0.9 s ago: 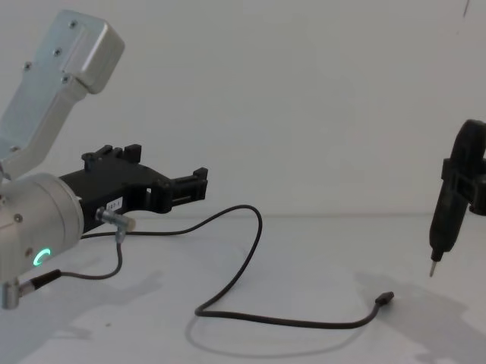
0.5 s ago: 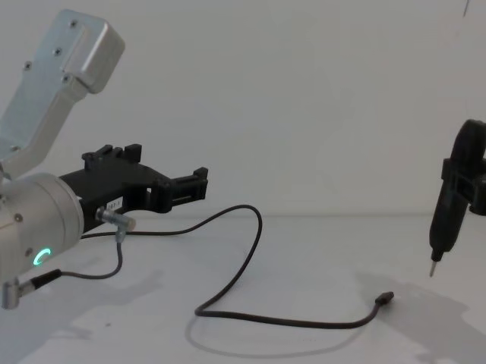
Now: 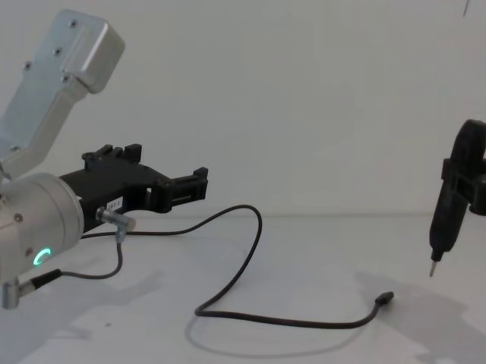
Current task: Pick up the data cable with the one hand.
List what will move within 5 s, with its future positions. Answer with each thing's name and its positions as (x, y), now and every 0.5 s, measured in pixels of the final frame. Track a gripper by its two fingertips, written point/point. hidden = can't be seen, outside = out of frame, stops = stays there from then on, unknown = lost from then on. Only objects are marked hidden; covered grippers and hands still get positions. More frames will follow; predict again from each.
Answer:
black data cable: (241, 271) (241, 271) (241, 271) (241, 271) (241, 271) (241, 271) (241, 271) (240, 272) (235, 273) (228, 271) (221, 269)
left gripper: (134, 152)/(202, 178) (141, 155)/(207, 181) (170, 177)/(232, 208) (211, 210)/(271, 253) (252, 243)/(310, 298) (271, 263)/(332, 320) (277, 275)/(343, 327) (277, 290)/(344, 342) (285, 302)/(335, 342) (297, 313)/(319, 333) (302, 318)/(312, 328)

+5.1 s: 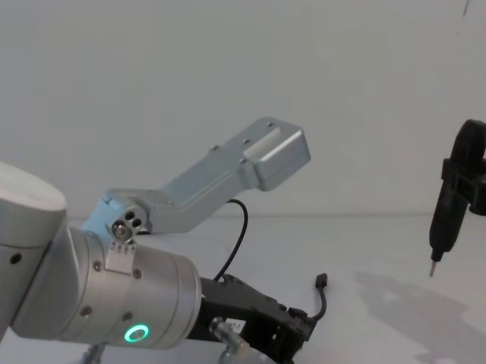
black data cable: (219, 268) (228, 269) (234, 271) (240, 272) (246, 274) stops
black voltage tester pen: (457, 191) (457, 187) (458, 169) (458, 152) (459, 135) (444, 154) (433, 172) (425, 173) (422, 174) (419, 174) (418, 174)
left gripper: (303, 318)/(311, 327) (312, 310)/(320, 321) stops
right gripper: (447, 171)/(468, 165) (448, 166)/(469, 160) (451, 147)/(470, 142) (454, 127)/(471, 124) (456, 108)/(472, 105) (439, 126)/(455, 124) (426, 145)/(443, 142) (419, 146)/(435, 143) (416, 147)/(432, 144) (413, 148)/(429, 145) (411, 148)/(428, 145)

